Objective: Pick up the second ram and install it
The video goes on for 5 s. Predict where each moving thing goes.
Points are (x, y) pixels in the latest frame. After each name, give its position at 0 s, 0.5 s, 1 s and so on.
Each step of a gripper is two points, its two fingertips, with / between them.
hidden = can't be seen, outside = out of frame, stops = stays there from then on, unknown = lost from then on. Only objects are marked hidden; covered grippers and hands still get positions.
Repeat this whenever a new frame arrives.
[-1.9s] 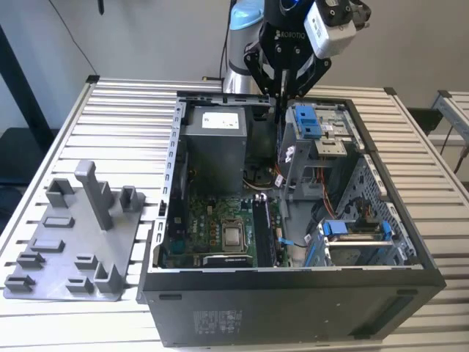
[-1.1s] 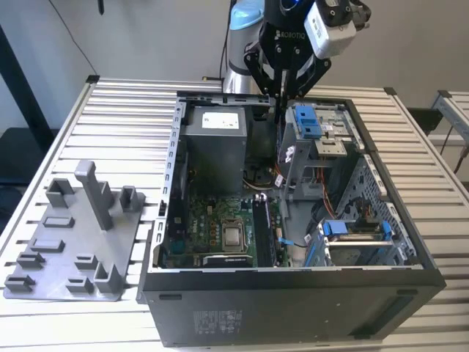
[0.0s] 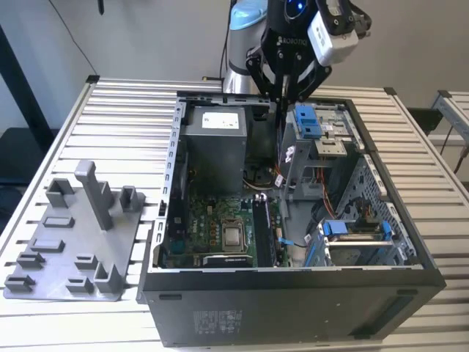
blue RAM stick: (281, 126) (281, 129) (281, 130) (281, 132) (280, 136) (280, 143) (279, 149) (279, 155) (278, 160) (278, 163) (278, 166)
black two-finger gripper: (277, 128)/(283, 128) (277, 130)/(283, 131) (277, 132)/(283, 132) (276, 133)/(282, 133) (276, 137)/(282, 138) (275, 143)/(281, 144) (275, 149)/(281, 150) (275, 155)/(281, 155) (275, 160)/(281, 161) (274, 163)/(280, 163) (274, 166)/(280, 166)

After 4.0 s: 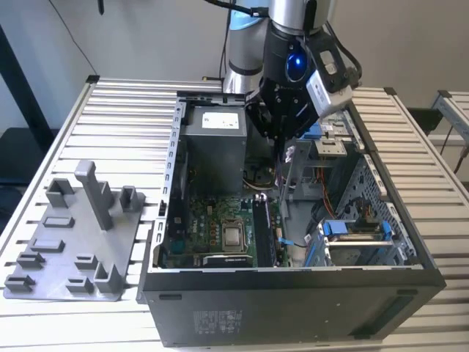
blue RAM stick: (278, 160) (278, 163) (278, 166) (277, 169) (277, 172) (277, 173) (277, 173) (277, 174) (276, 178) (276, 181) (274, 185)
black two-finger gripper: (275, 160)/(281, 161) (274, 163)/(280, 163) (274, 166)/(280, 166) (274, 168)/(280, 169) (273, 171)/(279, 172) (273, 172)/(279, 173) (273, 172)/(279, 173) (273, 174)/(279, 174) (272, 177)/(278, 177) (272, 180)/(278, 180) (271, 184)/(277, 185)

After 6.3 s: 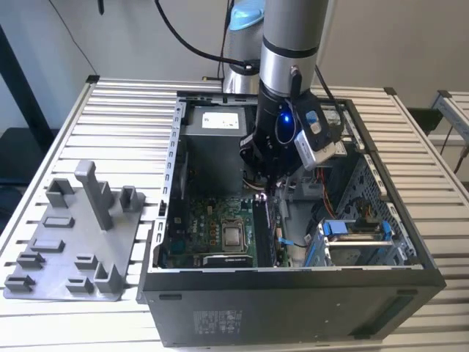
blue RAM stick: (271, 197) (270, 200) (270, 200) (270, 201) (270, 202) (269, 206) (268, 210) (267, 213) (266, 218) (265, 221) (264, 224)
black two-finger gripper: (267, 195)/(273, 196) (267, 198)/(273, 199) (267, 198)/(273, 199) (267, 199)/(273, 199) (267, 200)/(272, 201) (266, 204)/(271, 205) (265, 208)/(270, 208) (265, 211)/(270, 212) (263, 215)/(269, 216) (262, 219)/(267, 220) (261, 222)/(266, 222)

